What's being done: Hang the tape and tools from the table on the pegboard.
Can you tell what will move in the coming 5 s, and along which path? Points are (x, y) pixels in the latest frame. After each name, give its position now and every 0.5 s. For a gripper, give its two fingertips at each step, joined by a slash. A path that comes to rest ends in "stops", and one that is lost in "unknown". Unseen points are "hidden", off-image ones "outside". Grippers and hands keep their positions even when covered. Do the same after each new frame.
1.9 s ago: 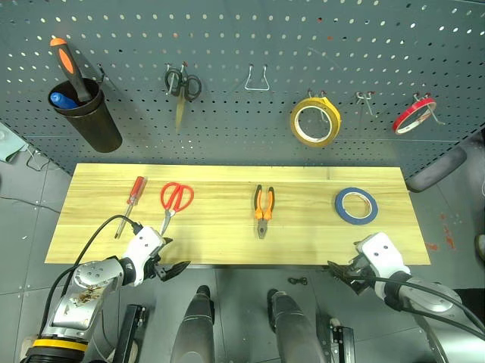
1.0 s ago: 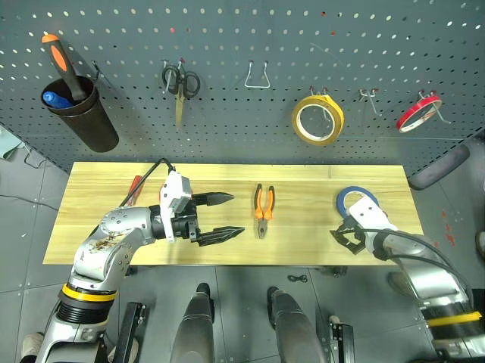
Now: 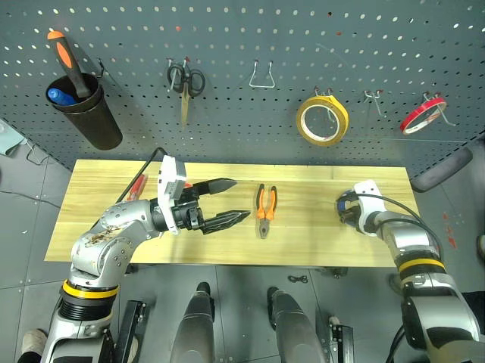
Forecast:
blue tape roll: (358, 206) (384, 145) (384, 108) (376, 113) (363, 116) (373, 119) (374, 119) (376, 119) (375, 113) stops
orange and black pliers: (264, 211) (264, 211) (264, 211) (264, 211) (264, 211) (269, 210) (269, 208) (264, 213) (266, 114) (279, 39) (273, 29)
left gripper: (237, 181)/(251, 212) (253, 149)/(269, 175) (252, 131)/(271, 152) (249, 135)/(269, 154) (209, 196)/(226, 217) (174, 215)/(195, 232) (168, 214)/(191, 230) (171, 207)/(193, 222) (172, 165)/(194, 176) (172, 139)/(192, 142) (170, 128)/(190, 130)
right gripper: (340, 214)/(346, 206) (355, 163)/(363, 157) (350, 137)/(365, 128) (336, 153)/(366, 134) (290, 202)/(312, 186) (266, 214)/(272, 189) (257, 201)/(262, 187) (249, 193)/(259, 188) (247, 75)/(265, 75) (260, 9)/(276, 9) (252, 0)/(268, 0)

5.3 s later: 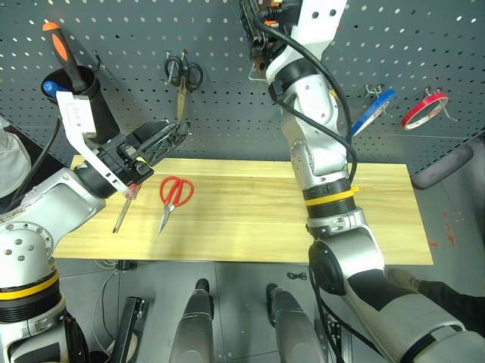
orange and black pliers: (267, 30) (267, 41) (271, 47) (270, 50) stops
red-handled scissors: (174, 199) (174, 199) (174, 199) (174, 199) (174, 199) (170, 199) (177, 195) (208, 184) (194, 147) (179, 109) (176, 107)
left gripper: (168, 122)/(189, 124) (163, 143)/(186, 147) (156, 169)/(183, 175) (147, 195)/(180, 202) (142, 211)/(181, 217) (147, 211)/(174, 216) (166, 209)/(173, 212) (194, 200)/(201, 203) (182, 168)/(189, 172) (169, 136)/(177, 140) (167, 133)/(174, 137)
right gripper: (243, 0)/(261, 0) (250, 47)/(271, 39) (257, 106)/(282, 87) (254, 173)/(275, 141) (239, 218)/(252, 177) (233, 210)/(248, 170) (243, 206)/(262, 168) (268, 196)/(295, 158) (259, 161)/(291, 115) (250, 126)/(287, 71) (251, 119)/(290, 64)

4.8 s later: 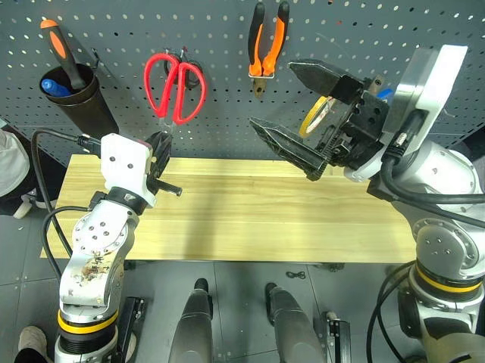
blue tape roll: (370, 111) (370, 111) (370, 111) (375, 111) (367, 106) (366, 104) (371, 105) hidden hidden hidden (380, 107)
orange and black pliers: (267, 49) (267, 49) (267, 49) (271, 45) (263, 41) (260, 39) (266, 39) (271, 39) (276, 40) stops
red-handled scissors: (172, 104) (183, 110) (184, 88) (187, 85) (178, 82) (176, 80) (181, 79) (186, 79) (189, 77) stops
red-handled screwdriver: hidden hidden (130, 197) (130, 195) (124, 196) (126, 201) (130, 170) (121, 79) hidden hidden hidden
left gripper: (164, 132)/(171, 135) (171, 135)/(179, 138) (142, 169)/(181, 182) (107, 178)/(147, 186) (111, 182)/(138, 187) (125, 190)/(136, 193) (132, 158)/(143, 161) (121, 67)/(134, 70) (95, 0)/(106, 0) (85, 0)/(96, 0) (81, 13)/(94, 13)
right gripper: (249, 119)/(288, 64) (253, 117)/(292, 64) (252, 182)/(276, 138) (192, 189)/(215, 152) (179, 182)/(202, 146) (194, 180)/(218, 144) (218, 164)/(245, 124) (217, 123)/(250, 71) (220, 83)/(257, 38) (224, 67)/(266, 24) (226, 70)/(266, 30)

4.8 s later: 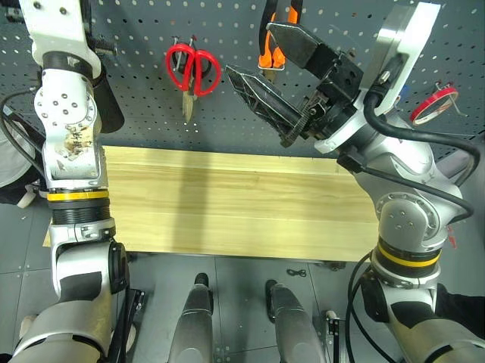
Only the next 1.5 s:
left gripper: (78, 0)/(90, 0) (86, 32)/(99, 32) (82, 19)/(154, 23) (186, 181)/(205, 208)
right gripper: (226, 67)/(267, 26) (227, 75)/(266, 36) (227, 94)/(264, 57) (303, 194)/(329, 166)

